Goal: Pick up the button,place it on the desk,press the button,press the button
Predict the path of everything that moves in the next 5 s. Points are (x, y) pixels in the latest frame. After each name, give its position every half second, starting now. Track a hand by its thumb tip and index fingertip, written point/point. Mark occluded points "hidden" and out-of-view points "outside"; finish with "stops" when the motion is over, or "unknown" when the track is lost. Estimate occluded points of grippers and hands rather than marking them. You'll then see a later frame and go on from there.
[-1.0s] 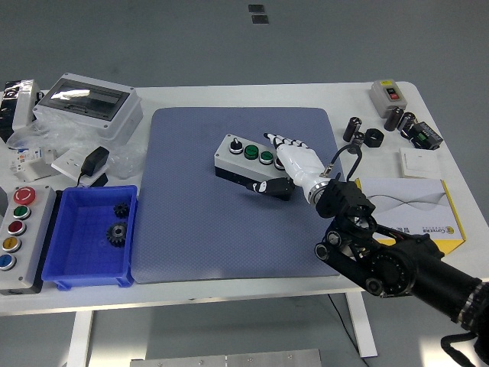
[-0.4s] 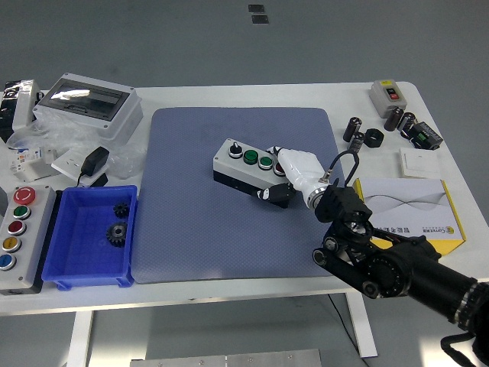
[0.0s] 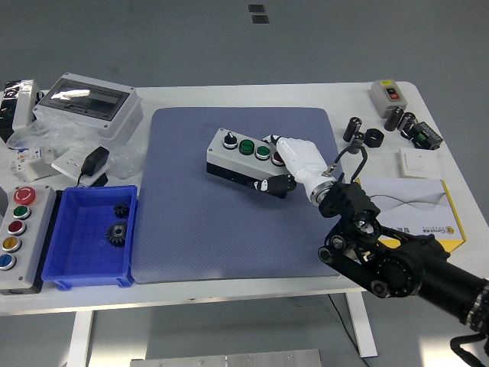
grey push-button box: (250, 162) (216, 209) (225, 212) (228, 214) (234, 216) (236, 211) (239, 207) stops
white five-fingered robot hand: (250, 184)/(264, 140) (226, 232)/(219, 180) (231, 234)/(228, 184) (234, 237)/(233, 187) (239, 237)/(236, 190) (247, 230)/(236, 184) (252, 223)/(240, 176) (264, 215)/(250, 168) (284, 204)/(267, 159) (284, 195)/(268, 177) (282, 195)/(268, 190)

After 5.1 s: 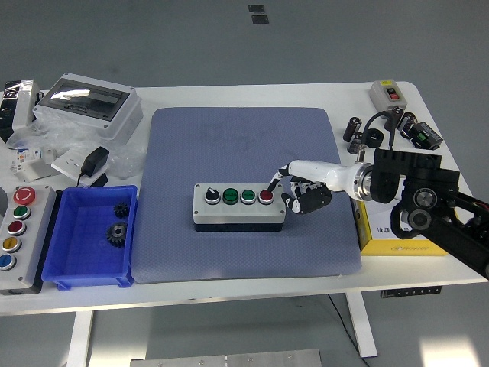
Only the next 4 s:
white five-fingered robot hand: (282, 196)/(269, 191) (278, 201)/(266, 193) (280, 200)/(267, 194) (276, 198)/(262, 192) (275, 163)/(258, 154) (324, 109)/(313, 85) (375, 129)/(372, 89) (390, 124)/(375, 89) (399, 122)/(374, 89)

